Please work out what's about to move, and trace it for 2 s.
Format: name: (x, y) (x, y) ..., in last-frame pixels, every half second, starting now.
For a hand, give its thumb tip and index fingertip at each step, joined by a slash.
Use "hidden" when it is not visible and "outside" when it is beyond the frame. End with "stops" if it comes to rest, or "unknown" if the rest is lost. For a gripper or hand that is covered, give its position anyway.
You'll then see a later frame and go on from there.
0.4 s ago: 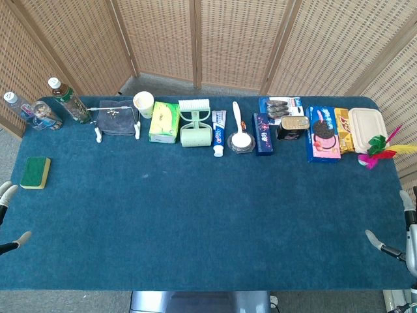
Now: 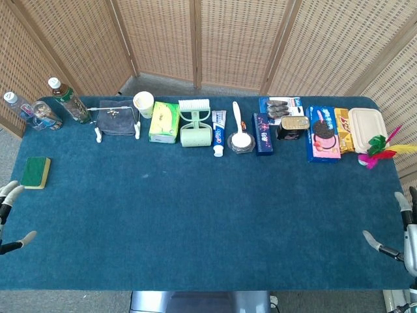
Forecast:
left hand: (35, 232)/(23, 187) (68, 214)/(63, 215) (87, 210)/(83, 211) (117, 219)/(112, 219) (144, 233)/(139, 232)
right hand: (364, 231)/(396, 193) (345, 221)/(356, 222) (332, 215)/(339, 219) (306, 217)/(313, 221) (283, 229)/(290, 231)

